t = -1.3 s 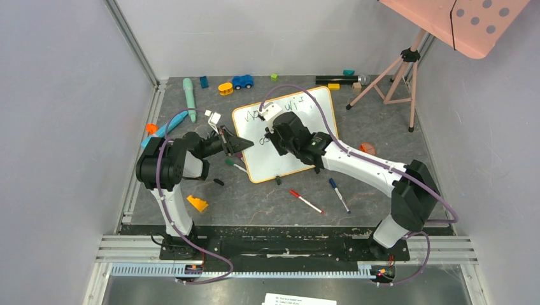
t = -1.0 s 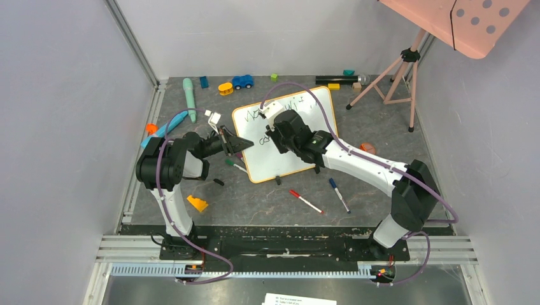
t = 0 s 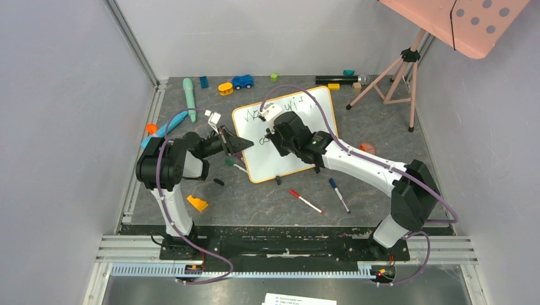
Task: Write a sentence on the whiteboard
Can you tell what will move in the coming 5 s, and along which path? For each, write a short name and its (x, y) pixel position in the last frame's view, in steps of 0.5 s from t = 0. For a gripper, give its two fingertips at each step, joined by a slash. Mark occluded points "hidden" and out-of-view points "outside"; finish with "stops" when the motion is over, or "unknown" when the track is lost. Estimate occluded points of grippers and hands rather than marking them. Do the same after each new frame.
black marker: (269, 132) (271, 130) (273, 129) (275, 128) (278, 130) (278, 125) (278, 119) (280, 122) (282, 129) (283, 131) (280, 125)
robot's right gripper: (278, 142)/(279, 141) (278, 138)/(278, 137) (279, 137)/(279, 136) (283, 138)/(284, 138) (285, 142)/(286, 141) (287, 134)/(288, 134) (286, 128)/(287, 127) (285, 128)/(286, 128) (289, 139)/(290, 139) (290, 143)/(291, 142) (286, 135)/(287, 134)

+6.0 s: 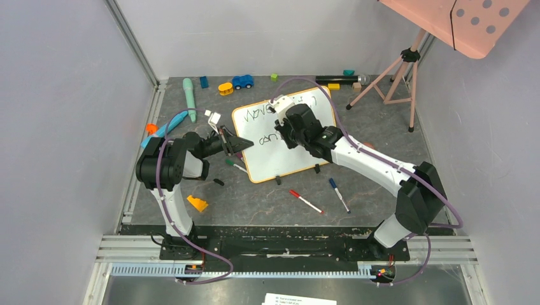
black marker: (278, 124) (279, 123) (283, 119) stops
robot's right gripper: (285, 134)/(286, 134) (288, 133)/(289, 132) (290, 129)/(291, 128) (292, 125)/(293, 124) (290, 128)/(291, 127) (290, 128)/(291, 127) (290, 128)/(291, 127) (290, 128)/(291, 127) (291, 127)/(292, 127) (291, 126)/(292, 126) (292, 132)/(293, 131)

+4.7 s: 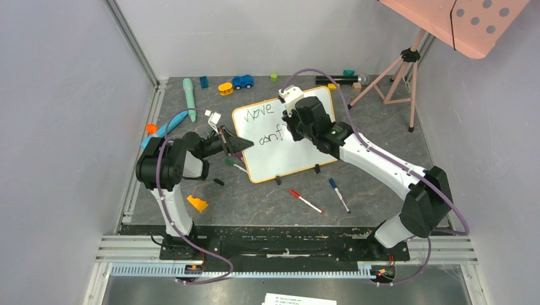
black marker: (286, 115) (287, 120) (288, 123) (289, 126) (291, 122) (293, 119) (291, 117) (290, 118) (291, 120) (290, 113) (289, 110)
robot's right gripper: (290, 126)/(291, 125) (292, 132)/(293, 131) (292, 133)/(293, 132) (295, 138)/(296, 138) (295, 132)/(296, 132) (297, 132)/(298, 131) (298, 129)/(299, 129) (295, 129)/(296, 128) (296, 133)/(297, 133) (296, 125)/(297, 124) (295, 121)/(296, 121)

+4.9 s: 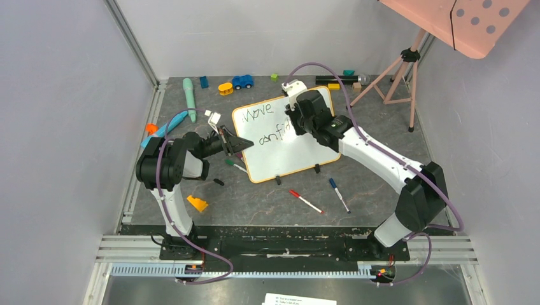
black marker: (289, 109) (291, 114) (293, 119) (296, 117) (299, 115) (298, 116) (298, 116) (298, 116) (298, 112) (298, 114) (300, 117)
robot's right gripper: (295, 121)/(296, 120) (298, 129)/(299, 128) (299, 131)/(300, 130) (300, 131)/(301, 131) (304, 127)/(305, 127) (303, 128)/(304, 128) (303, 130)/(304, 129) (305, 129)/(306, 128) (304, 125)/(305, 125) (303, 127)/(303, 126) (305, 132)/(306, 132)

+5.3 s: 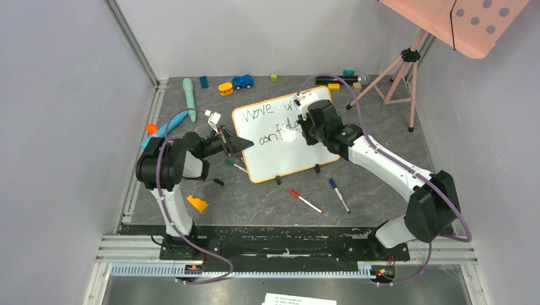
black marker: (300, 118) (302, 112) (302, 110) (302, 112) (304, 115) (305, 112) (305, 109) (309, 115) (310, 111) (315, 108) (314, 107)
robot's right gripper: (306, 132)/(307, 132) (306, 126)/(307, 126) (307, 125)/(308, 124) (308, 128)/(309, 127) (309, 130)/(310, 130) (308, 124)/(309, 123) (310, 123)/(311, 122) (314, 130)/(315, 130) (314, 126)/(315, 125) (319, 123)/(320, 122) (318, 121)/(319, 121)

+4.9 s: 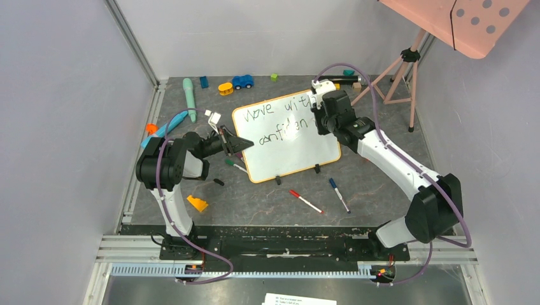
black marker: (315, 106) (314, 110) (315, 114) (320, 109) (322, 107) (321, 108) (321, 106) (322, 104) (323, 103) (325, 110) (328, 105)

